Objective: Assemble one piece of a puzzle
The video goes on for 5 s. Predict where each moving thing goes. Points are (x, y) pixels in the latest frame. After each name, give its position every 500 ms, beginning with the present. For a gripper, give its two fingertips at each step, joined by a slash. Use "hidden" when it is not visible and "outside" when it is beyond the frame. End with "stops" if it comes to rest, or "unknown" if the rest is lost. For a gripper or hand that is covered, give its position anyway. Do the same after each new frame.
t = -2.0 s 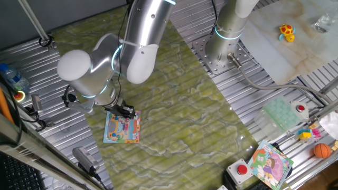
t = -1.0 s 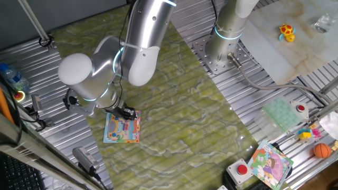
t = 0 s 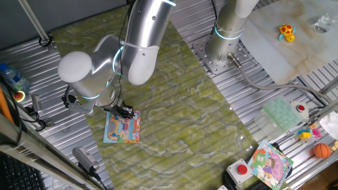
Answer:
gripper: (131, 118)/(123, 116) (131, 119)/(123, 117) (131, 118)/(123, 116) (131, 118)/(123, 116) (135, 120)/(128, 118) (138, 122)/(130, 119) stops

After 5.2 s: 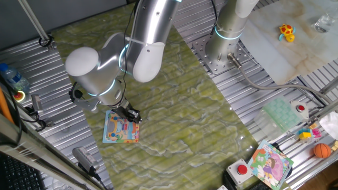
gripper: (138, 123)/(131, 120) (138, 123)/(131, 120) (139, 123)/(131, 121) (138, 123)/(131, 120) (138, 122)/(130, 120) (138, 121)/(131, 118) (138, 119)/(131, 116) (135, 115)/(128, 113) (135, 114)/(128, 112) (137, 115)/(130, 112) (139, 114)/(132, 112)

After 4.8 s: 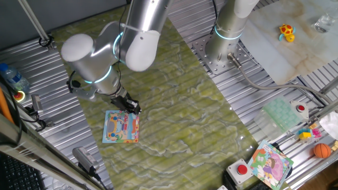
gripper: (138, 114)/(131, 112) (140, 114)/(133, 112) (140, 116)/(132, 114) (139, 118)/(132, 116) (138, 119)/(131, 116) (134, 118)/(126, 116) (134, 119)/(126, 117) (135, 122)/(128, 119) (137, 126)/(130, 123) (137, 126)/(128, 123) (137, 122)/(125, 119)

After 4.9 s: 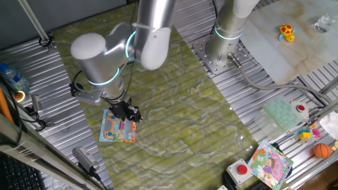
gripper: (137, 124)/(125, 121) (132, 121)/(123, 118) (124, 114)/(115, 111) (124, 116)/(115, 113) (127, 119)/(116, 116) (127, 119)/(116, 115) (128, 117)/(116, 114) (128, 118)/(117, 114) stops

